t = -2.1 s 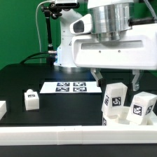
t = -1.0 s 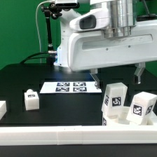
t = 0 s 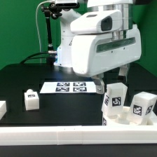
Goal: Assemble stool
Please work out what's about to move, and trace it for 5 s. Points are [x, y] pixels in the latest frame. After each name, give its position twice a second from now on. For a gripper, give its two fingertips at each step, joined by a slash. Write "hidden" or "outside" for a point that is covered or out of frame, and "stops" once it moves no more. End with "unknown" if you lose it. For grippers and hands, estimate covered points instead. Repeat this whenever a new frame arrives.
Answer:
white stool leg: [114, 100] [114, 100] [113, 100] [112, 100] [110, 100] [108, 101] [107, 101] [106, 102] [107, 102] [106, 102] [109, 102]
white stool leg: [142, 109] [141, 109] [141, 109] [139, 109] [136, 109] [135, 109] [134, 109] [134, 109] [135, 109] [137, 109] [139, 106]
round white stool seat: [125, 119] [125, 119] [124, 119] [123, 119] [121, 119] [120, 119] [119, 119] [118, 119] [120, 119] [121, 119] [122, 118]
gripper: [104, 92]/[120, 84] [110, 95]/[111, 86] [114, 96]/[106, 87] [111, 94]/[107, 90] [105, 95]/[106, 90] [102, 95]/[108, 90] [98, 94]/[110, 91] [98, 93]/[113, 92] [100, 93]/[115, 93] [101, 93]/[115, 95] [106, 92]/[116, 96]

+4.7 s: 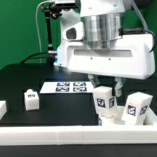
white stool leg: [105, 103] [111, 102] [116, 102] [122, 101] stops
white stool leg: [137, 109] [140, 103] [138, 99] [134, 95] stops
round white stool seat: [121, 119] [122, 117] [122, 115] [121, 114] stops
gripper: [101, 93]/[114, 95] [111, 92]/[119, 96] [121, 92]/[123, 97] [129, 91]/[126, 97] [130, 84]/[129, 93] [126, 83]/[133, 91] [120, 80]/[142, 86] [116, 83]/[145, 84] [115, 85]/[145, 82] [113, 87]/[140, 82] [115, 91]/[132, 83]

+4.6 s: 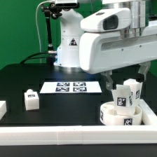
white stool leg: [123, 101] [123, 101] [123, 101] [123, 101] [123, 102] [123, 103] [123, 104] [124, 104] [126, 104] [128, 105] [130, 107]
white stool leg: [133, 94] [133, 94] [133, 94] [134, 94] [136, 96] [139, 98] [139, 98] [139, 98] [138, 97] [138, 97] [139, 98]
round white stool seat: [121, 114] [121, 114] [121, 114] [121, 114] [122, 115] [123, 116] [123, 116] [124, 116] [123, 116] [123, 116] [124, 118]
gripper: [114, 88]/[139, 82] [115, 92]/[131, 84] [119, 94]/[128, 85] [119, 95]/[125, 89] [117, 95]/[124, 90] [116, 95]/[128, 92] [115, 95]/[130, 93] [118, 95]/[133, 95] [120, 94]/[134, 96] [122, 93]/[134, 96] [128, 95]/[134, 98]

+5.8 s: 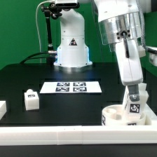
white stool leg: [134, 107] [134, 107] [134, 107] [134, 107] [134, 107] [134, 107] [134, 107] [134, 107] [134, 107] [133, 108] [131, 108]
white stool leg: [134, 97] [134, 97] [134, 97] [134, 97] [134, 97] [134, 97] [134, 97] [134, 97] [134, 97] [136, 98] [139, 99]
gripper: [134, 95]/[135, 98] [134, 87]/[141, 94] [130, 87]/[148, 93] [128, 88]/[156, 90] [124, 91]/[156, 89] [127, 93]/[155, 87] [128, 95]/[149, 88] [131, 97]/[139, 90] [129, 98]/[131, 92] [129, 97]/[131, 93] [124, 97]/[131, 93]

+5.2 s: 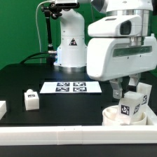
white stool leg: [130, 109] [128, 109] [126, 110] [124, 110] [127, 110] [130, 110] stops
white stool leg: [140, 99] [141, 100] [142, 101] [143, 102] [140, 100] [137, 99] stops
gripper: [121, 97]/[130, 94] [119, 96]/[132, 94] [120, 95]/[136, 95] [120, 94]/[136, 95] [116, 94]/[144, 95] [89, 85]/[120, 85] [89, 86]/[120, 86] [36, 93]/[65, 93] [34, 96]/[62, 95] [14, 97]/[41, 97] [19, 100]/[45, 98]

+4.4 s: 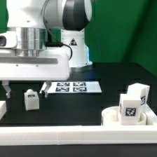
white stool leg: [32, 100] [32, 100] [32, 100] [32, 100] [32, 100] [32, 100] [32, 100] [32, 100] [32, 100] [35, 97] [40, 86]
gripper: [13, 97]/[40, 97] [21, 98]/[47, 97] [20, 95]/[45, 93] [24, 98]/[49, 95] [21, 98]/[46, 97] [21, 98]/[46, 96] [20, 99]/[44, 98] [19, 101]/[43, 100] [25, 102]/[39, 101] [28, 101]/[40, 101] [34, 85]/[47, 85]

